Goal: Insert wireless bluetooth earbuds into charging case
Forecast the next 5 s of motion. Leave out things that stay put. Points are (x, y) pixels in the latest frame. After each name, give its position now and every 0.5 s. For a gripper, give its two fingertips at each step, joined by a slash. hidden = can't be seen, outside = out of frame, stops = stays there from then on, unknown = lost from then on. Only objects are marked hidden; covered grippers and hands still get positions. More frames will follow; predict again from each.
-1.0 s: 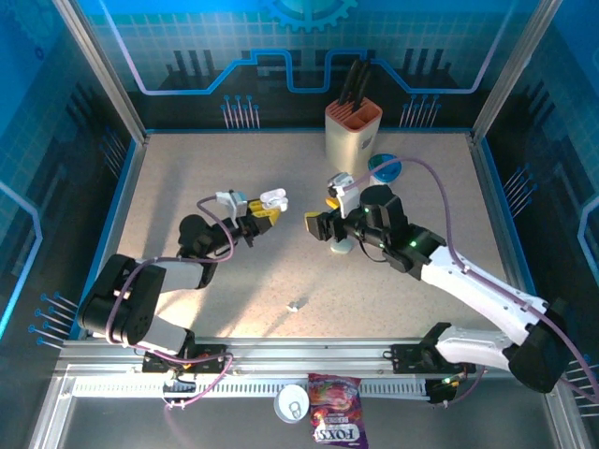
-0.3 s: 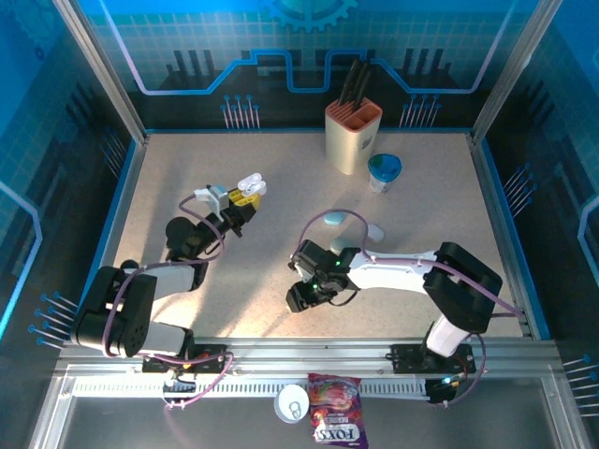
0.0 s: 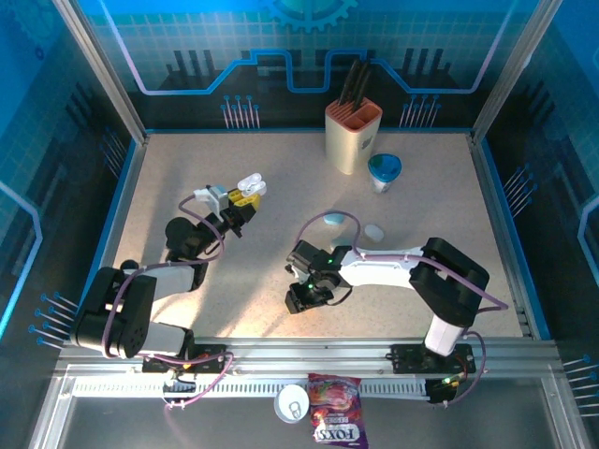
white charging case: (253, 187) (253, 187) (253, 189) (253, 189) (256, 192) (263, 200) (270, 207) (284, 226) (295, 239) (301, 240) (303, 240)
white wireless earbud: hidden hidden (299, 305) (299, 305) hidden hidden hidden hidden hidden (310, 240) (308, 242)
robot's left gripper: (254, 190)/(257, 193) (254, 190)/(257, 193) (255, 191)/(258, 195) (255, 192)/(258, 195) (255, 192)/(258, 195) (256, 194)/(259, 197) (264, 201)/(266, 204) (284, 230)/(287, 234) (298, 241)/(300, 245) stops
robot's right gripper: (291, 307)/(301, 304) (294, 309)/(299, 308) (300, 293)/(313, 289) (300, 300)/(312, 300) (299, 301)/(308, 302) (302, 300)/(308, 300) (306, 282)/(311, 280) (317, 247)/(322, 244) (315, 234)/(320, 231) (313, 236)/(318, 232) (309, 239)/(319, 231)

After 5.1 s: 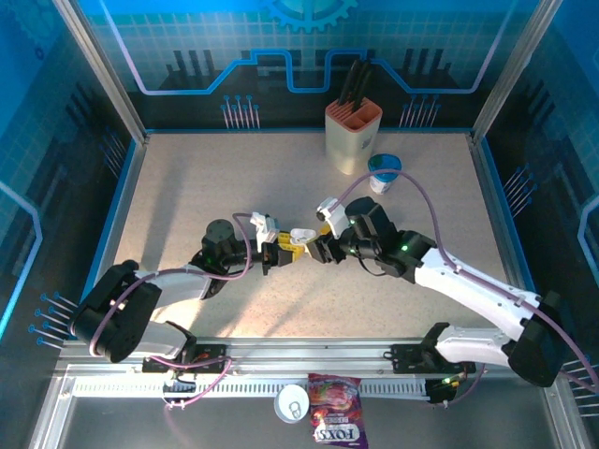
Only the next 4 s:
white charging case: (303, 239) (304, 244) (301, 238) (298, 232) (291, 237) (288, 246) stops
robot's left gripper: (302, 243)/(303, 247) (303, 247)/(304, 251) (304, 248)/(304, 252) (302, 237)/(304, 240) (289, 240)/(292, 241) (278, 245)/(292, 248) (252, 216)/(281, 224) (206, 214)/(238, 221) (202, 207)/(232, 211)
robot's right gripper: (309, 239)/(322, 228) (310, 214)/(322, 211) (309, 233)/(318, 229) (316, 250)/(333, 232) (313, 253)/(333, 232) (317, 244)/(339, 224) (345, 223)/(374, 210) (392, 217)/(425, 216) (391, 214)/(423, 213)

